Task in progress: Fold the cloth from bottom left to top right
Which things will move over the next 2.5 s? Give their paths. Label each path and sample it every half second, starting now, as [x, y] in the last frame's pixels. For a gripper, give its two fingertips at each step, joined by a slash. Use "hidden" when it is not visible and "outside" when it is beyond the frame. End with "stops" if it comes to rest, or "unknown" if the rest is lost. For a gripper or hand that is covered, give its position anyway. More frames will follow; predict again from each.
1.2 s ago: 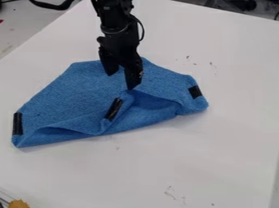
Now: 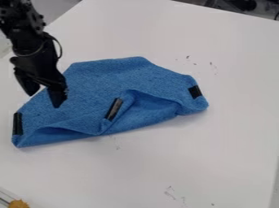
blue cloth with black tape: [108, 98] [108, 98] [108, 98] [107, 98] [113, 96] [127, 94]
black robot gripper: [32, 95]/[57, 107] [5, 115]/[23, 130] [0, 127]/[18, 141] [13, 129]/[21, 134] [34, 99]/[39, 102] [85, 75]/[89, 78]

